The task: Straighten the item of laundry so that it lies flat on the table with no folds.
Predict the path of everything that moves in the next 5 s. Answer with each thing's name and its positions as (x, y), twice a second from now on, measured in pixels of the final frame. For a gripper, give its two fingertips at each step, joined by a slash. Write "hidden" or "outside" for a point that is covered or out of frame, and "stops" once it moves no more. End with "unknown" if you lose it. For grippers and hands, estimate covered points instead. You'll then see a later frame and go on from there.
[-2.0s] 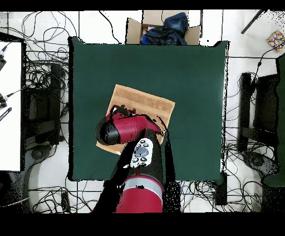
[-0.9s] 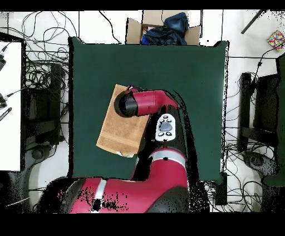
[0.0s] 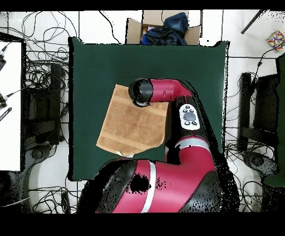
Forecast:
tan towel: (135, 123) (135, 123) (135, 123) (135, 123) (135, 123) (135, 122) (135, 122) (135, 121) (134, 120) (134, 117) (130, 102)
gripper: (142, 92)/(149, 93) (137, 95)/(145, 96) (130, 102)/(137, 103) (126, 106)/(133, 106) (126, 105)/(134, 104) (126, 103)/(133, 102) (126, 102)/(133, 100) (126, 102)/(132, 99) (126, 100)/(133, 98) (125, 98)/(132, 96) (122, 76)/(129, 75)

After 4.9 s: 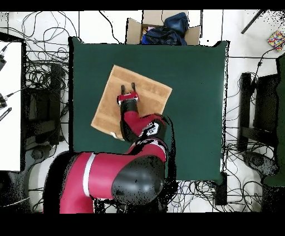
tan towel: (131, 106) (123, 85) (119, 86) stops
gripper: (123, 84)/(130, 82) (119, 62)/(126, 63) (115, 72)/(122, 74) (114, 76)/(122, 78) (115, 73)/(122, 75) (115, 74)/(122, 76) (114, 74)/(121, 76) (117, 75)/(125, 77) (127, 79)/(135, 83) (131, 92)/(139, 95) (130, 102)/(137, 104)

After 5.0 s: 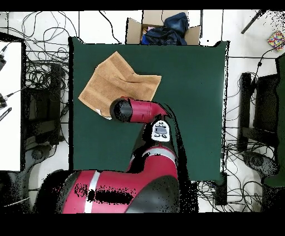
tan towel: (120, 87) (120, 87) (120, 87) (123, 86) (131, 82) (135, 80) stops
gripper: (130, 102)/(137, 104) (130, 102)/(137, 103) (130, 101)/(137, 101) (134, 98)/(140, 98) (146, 85)/(153, 88) (148, 82)/(155, 85) (148, 82)/(155, 85) (148, 82)/(154, 85) (147, 82)/(154, 86) stops

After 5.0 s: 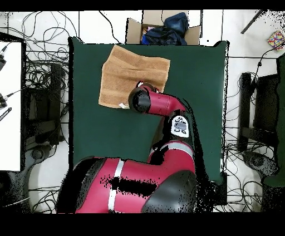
tan towel: (133, 81) (133, 81) (132, 81) (131, 81) (131, 81) (131, 81) (132, 85) (133, 87) (134, 94) (135, 103) (143, 109)
gripper: (146, 84)/(153, 87) (146, 85)/(153, 88) (146, 86)/(153, 89) (147, 88)/(147, 88) (146, 88)/(146, 88) (147, 89)/(147, 89) (146, 97)/(146, 97) (146, 100)/(146, 100) (146, 108)/(146, 108) (144, 118)/(144, 118) (151, 123)/(151, 123)

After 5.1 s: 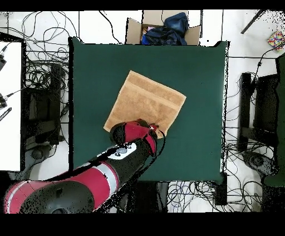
tan towel: (144, 110) (158, 116) (169, 118) (175, 119) (175, 119) (171, 118) stops
gripper: (155, 124)/(155, 124) (170, 130)/(170, 130) (182, 131)/(182, 131) (189, 130)/(195, 135) (186, 130)/(193, 134) (178, 128)/(184, 132) (164, 124)/(171, 128) (155, 116)/(162, 119) (151, 107)/(158, 110) (150, 103)/(158, 104) (149, 88)/(156, 86)

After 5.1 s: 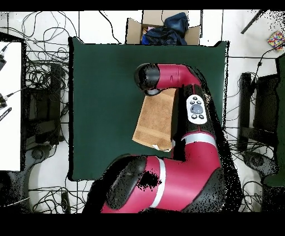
gripper: (148, 85)/(156, 82) (149, 83)/(156, 80) (147, 84)/(155, 82) (148, 84)/(155, 81) (150, 84)/(157, 82) (157, 87)/(164, 85) (158, 90)/(165, 88) (154, 91)/(161, 89) (153, 97)/(160, 95) (154, 102)/(162, 100) (155, 102)/(163, 100)

